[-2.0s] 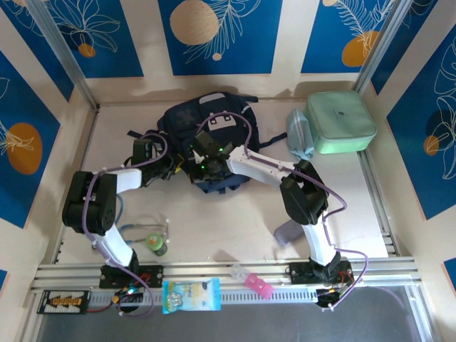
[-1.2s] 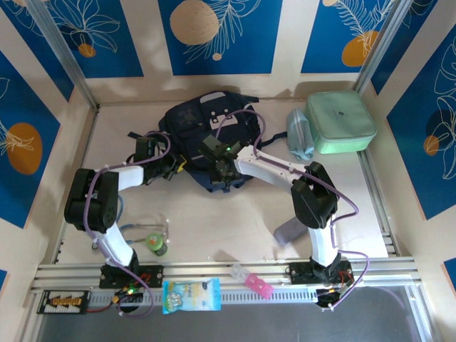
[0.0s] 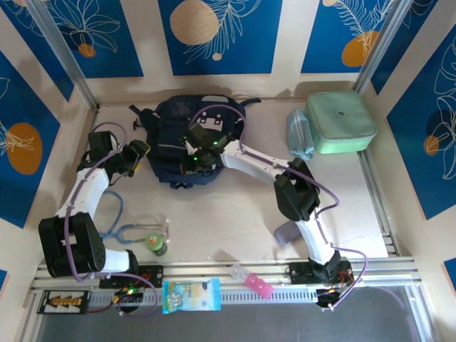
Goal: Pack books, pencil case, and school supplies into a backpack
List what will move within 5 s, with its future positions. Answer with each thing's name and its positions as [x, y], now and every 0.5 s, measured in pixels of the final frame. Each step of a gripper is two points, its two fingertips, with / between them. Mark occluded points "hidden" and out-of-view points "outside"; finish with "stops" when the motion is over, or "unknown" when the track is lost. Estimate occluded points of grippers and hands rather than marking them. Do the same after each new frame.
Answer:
left gripper: [136, 170]/[147, 149] [152, 177]/[163, 158] [157, 176]/[163, 165] [160, 176]/[164, 169] [162, 176]/[166, 169] [161, 176]/[165, 169] [172, 164]/[174, 156] [194, 159]/[195, 153] [196, 169]/[198, 163] [199, 177]/[201, 171] [204, 177]/[207, 172]
right gripper: [183, 173]/[182, 166] [172, 179]/[171, 173] [171, 180]/[169, 176] [180, 182]/[178, 178] [197, 180]/[196, 176] [212, 173]/[211, 168] [216, 170]/[215, 166] [216, 172]/[215, 167] [218, 171]/[216, 167] [221, 167]/[219, 163] [232, 153]/[230, 149]

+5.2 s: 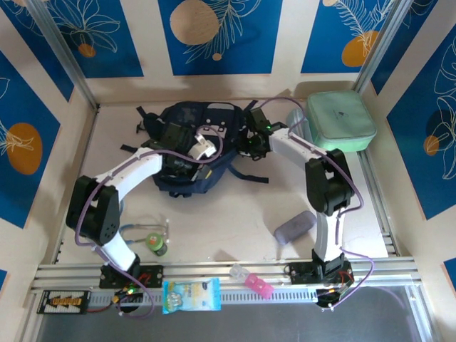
navy backpack: [197, 146] [206, 151] [207, 150] [207, 148] [205, 147] [203, 149] [201, 151] stops
left gripper: [207, 177]/[209, 172] [212, 179]/[217, 174] [207, 177]/[212, 173] [200, 176]/[205, 173] [196, 170]/[200, 168] [193, 162]/[198, 158] [190, 160]/[195, 155] stops
right gripper: [236, 148]/[234, 143] [256, 152]/[256, 146] [260, 153]/[260, 147] [259, 154]/[259, 147] [256, 149]/[253, 142] [248, 142]/[240, 132] [245, 140]/[233, 130] [245, 140]/[234, 131] [241, 144]/[236, 137] [235, 150]/[233, 145] [226, 161]/[224, 155]

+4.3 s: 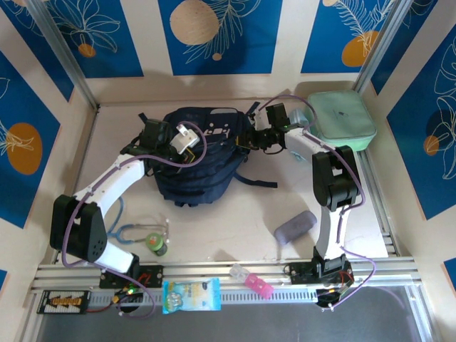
left gripper: [187, 161]/[192, 156] [188, 161]/[193, 156] [189, 161]/[194, 156] [190, 161]/[194, 156] [190, 160]/[194, 155] [190, 160]/[194, 155] [190, 158]/[195, 153] [192, 160]/[196, 155] [195, 163]/[199, 158] [197, 161]/[199, 154] [210, 173]/[210, 164]
right gripper: [239, 146]/[237, 140] [230, 157]/[228, 151] [221, 168]/[219, 161] [216, 174]/[214, 165] [217, 173]/[215, 165] [214, 177]/[212, 167] [224, 171]/[223, 160] [242, 155]/[231, 141] [229, 157]/[218, 144] [223, 157]/[213, 145] [222, 156]/[212, 145]

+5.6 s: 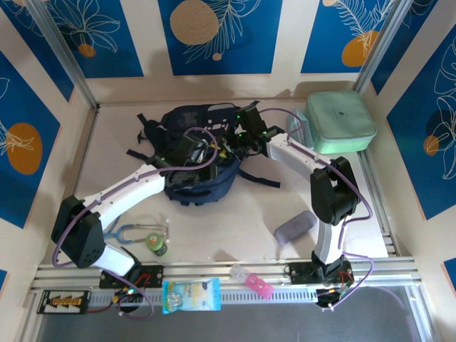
navy backpack: [202, 152] [202, 151] [210, 153] [218, 154] [221, 154] [224, 153] [227, 151] [229, 152] [229, 152] [224, 151] [214, 148]
left gripper: [215, 176]/[215, 167] [212, 175]/[212, 170] [199, 180]/[199, 176] [200, 182]/[201, 174] [211, 184]/[214, 175] [209, 183]/[213, 177] [198, 179]/[201, 175] [189, 173]/[192, 169] [187, 163]/[190, 159] [183, 153]/[185, 149] [174, 149]/[174, 143]
right gripper: [222, 156]/[212, 145] [222, 156]/[212, 146] [237, 159]/[228, 149] [247, 165]/[238, 152] [244, 173]/[235, 156] [245, 169]/[238, 155] [252, 160]/[246, 150] [255, 158]/[249, 148] [256, 157]/[250, 148] [253, 157]/[245, 147] [243, 157]/[232, 146]

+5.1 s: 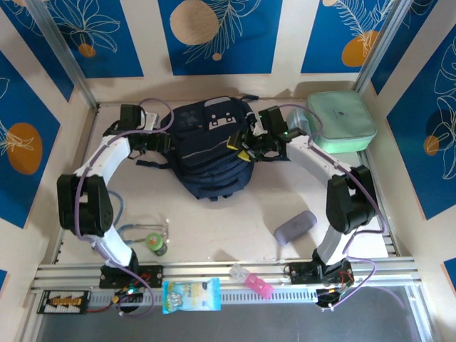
light blue pencil case: [300, 135] [300, 135] [301, 136] [297, 142] [293, 149] [288, 156] [285, 155] [283, 154] [283, 150] [280, 147] [256, 148]
left gripper: [172, 148]/[172, 141] [156, 139]/[155, 128] [158, 143]/[158, 133] [174, 150]/[176, 141] [192, 158]/[196, 149] [210, 166]/[217, 157] [207, 173]/[217, 167] [205, 174]/[214, 171] [205, 166]/[210, 165] [206, 151]/[211, 147] [220, 133]/[224, 129]
right gripper: [241, 157]/[229, 145] [277, 145]/[270, 138] [298, 142]/[287, 139] [297, 147]/[289, 144] [294, 154]/[288, 150] [291, 160]/[287, 155] [290, 161]/[286, 156] [288, 160]/[284, 155] [289, 157]/[286, 152] [286, 155]/[283, 149] [263, 154]/[260, 148]

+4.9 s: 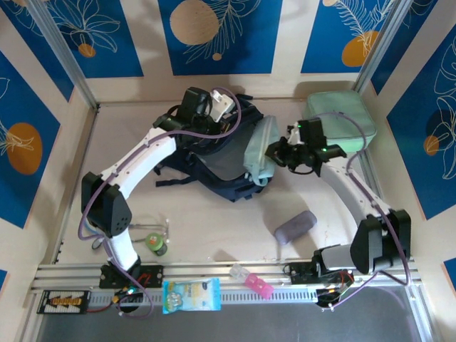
light blue pencil case: [261, 150] [239, 141] [225, 136] hidden hidden hidden hidden hidden hidden hidden hidden
left gripper: [219, 136]/[224, 132] [222, 126]/[226, 122] [219, 122]/[223, 118] [218, 121]/[222, 117] [218, 120]/[222, 116] [224, 123]/[229, 119] [236, 150]/[246, 141] [193, 153]/[193, 144] [188, 155]/[190, 146] [189, 155]/[193, 145] [189, 155]/[195, 145]
right gripper: [269, 157]/[266, 151] [246, 146]/[242, 141] [232, 146]/[229, 141] [232, 148]/[227, 141] [232, 150]/[225, 141] [248, 157]/[239, 144] [274, 170]/[269, 160] [246, 164]/[243, 156] [234, 168]/[232, 161] [229, 174]/[227, 167] [226, 177]/[224, 171]

